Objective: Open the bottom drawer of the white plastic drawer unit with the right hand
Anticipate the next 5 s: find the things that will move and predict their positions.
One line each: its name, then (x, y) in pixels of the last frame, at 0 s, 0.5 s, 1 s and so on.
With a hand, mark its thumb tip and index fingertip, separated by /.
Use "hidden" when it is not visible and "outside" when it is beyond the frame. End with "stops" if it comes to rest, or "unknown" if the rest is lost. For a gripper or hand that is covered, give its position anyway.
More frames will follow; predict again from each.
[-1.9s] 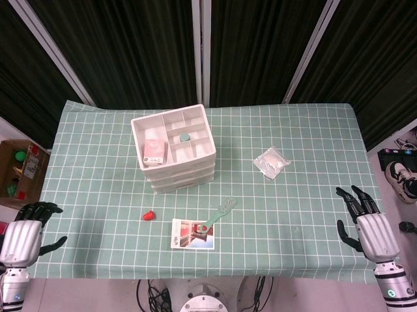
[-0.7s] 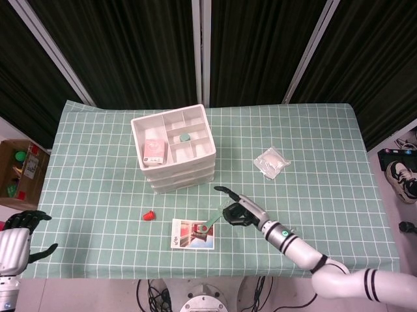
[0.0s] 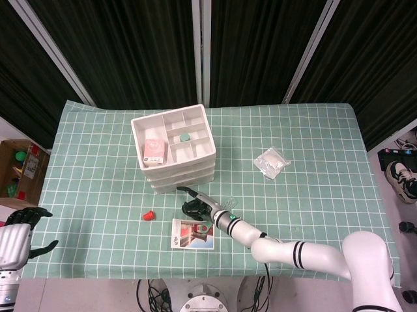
white plastic drawer unit: (175, 148) (174, 148) (173, 147) (171, 151) (171, 159) stops
clear plastic drawer: (180, 171) (180, 170) (179, 170) (177, 174) (177, 181) (179, 187) (179, 187) (179, 187) (180, 189) (185, 201) (190, 209)
picture postcard: (193, 234) (193, 234) (193, 234) (193, 234) (195, 239) (197, 241) stops
green brush: (218, 215) (218, 215) (218, 215) (218, 215) (218, 216) (218, 216) (218, 217) (218, 217) (219, 217) (220, 218) (224, 222)
yellow cube: hidden hidden hidden hidden hidden (186, 192) (186, 192) (186, 192) (187, 194) (193, 205) (198, 213)
pink binder clip: hidden hidden hidden hidden hidden (170, 196) (170, 196) (170, 196) (171, 198) (177, 208) (182, 216)
right hand: (184, 205)/(177, 188) (182, 203)/(176, 187) (180, 202)/(174, 186) (180, 204)/(172, 190) (183, 213)/(173, 200) (188, 221)/(176, 210) (200, 217)/(187, 196) (207, 206)/(194, 190) (209, 204)/(196, 194) (216, 214)/(203, 207) (223, 222)/(209, 216)

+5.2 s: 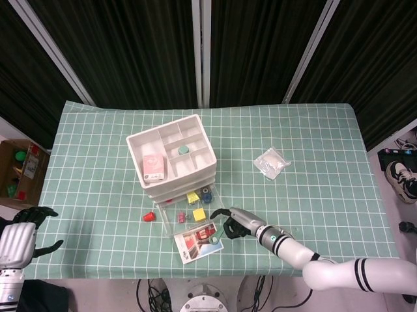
left hand: (63, 241)/(58, 214) (61, 241)/(56, 214) (58, 244)/(52, 218) (56, 246)/(49, 220) (55, 248)/(48, 222) stops
right hand: (224, 224)/(210, 218) (227, 212)/(211, 198) (214, 206)/(193, 186) (189, 206)/(181, 196) (190, 209)/(185, 201) (187, 210)/(184, 200) (181, 210)/(181, 199) (179, 209)/(181, 198) (180, 207)/(182, 196) (178, 207)/(184, 196) (180, 207)/(190, 196)

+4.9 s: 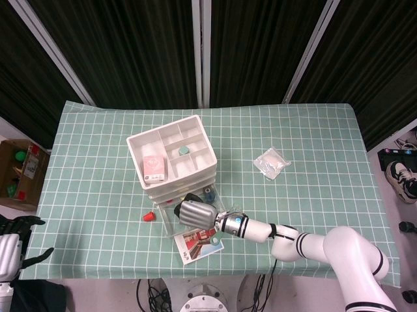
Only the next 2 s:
small yellow packet: (185, 201) (209, 197) (248, 190) (241, 196) (239, 197)
left hand: (53, 248)/(45, 222) (57, 244)/(50, 218) (63, 244)/(56, 218) (63, 243)/(56, 217) (65, 239)/(59, 213)
right hand: (177, 208)/(186, 197) (200, 200)/(216, 192) (238, 191)/(253, 185) (244, 196)/(239, 182) (294, 207)/(284, 178)

